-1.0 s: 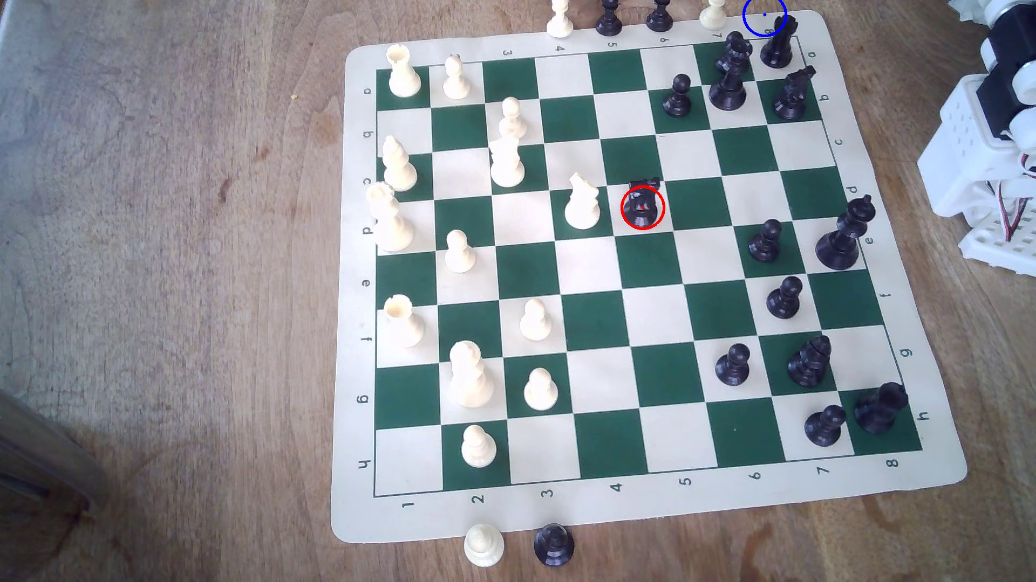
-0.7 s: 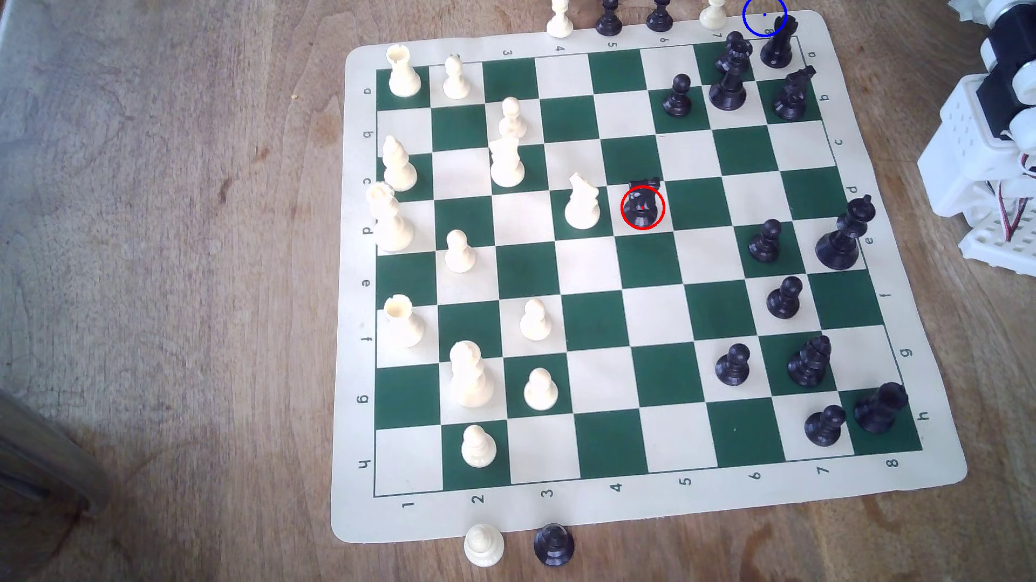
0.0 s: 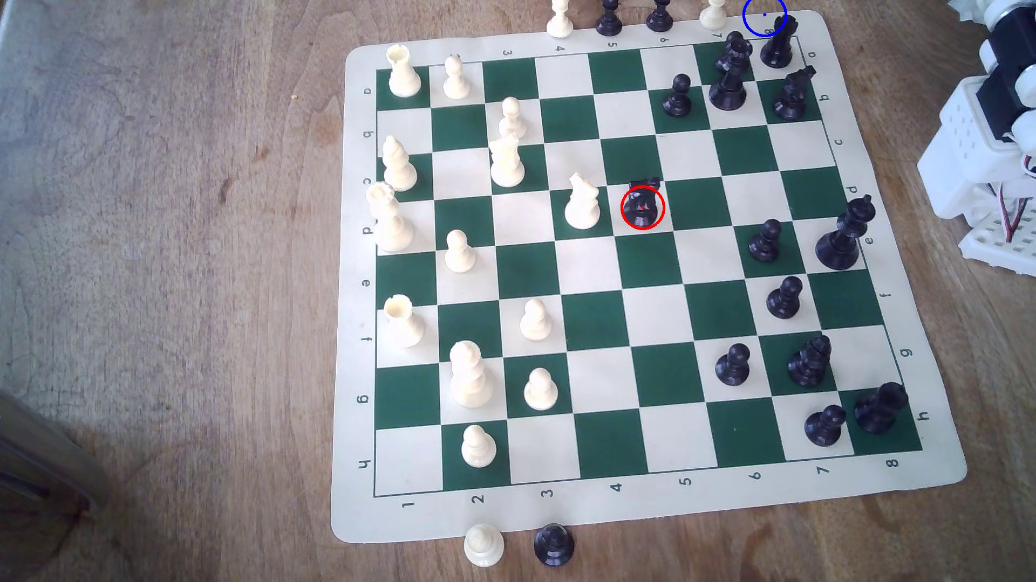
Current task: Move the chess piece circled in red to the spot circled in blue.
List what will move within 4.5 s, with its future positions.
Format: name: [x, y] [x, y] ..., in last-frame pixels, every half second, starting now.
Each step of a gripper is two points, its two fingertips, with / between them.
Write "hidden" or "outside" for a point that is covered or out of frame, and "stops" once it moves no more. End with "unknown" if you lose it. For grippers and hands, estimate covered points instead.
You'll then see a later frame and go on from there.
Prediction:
black chess knight: [643, 204] [643, 204] [643, 204] [643, 204] [643, 204] [641, 183] [637, 130] [638, 45] hidden hidden
gripper: outside outside [708, 210]/[702, 196] [671, 198]/[665, 177] [631, 197]/[628, 176] [636, 206]/[634, 192] [649, 205]/[648, 201] [639, 41]/[639, 36] outside outside

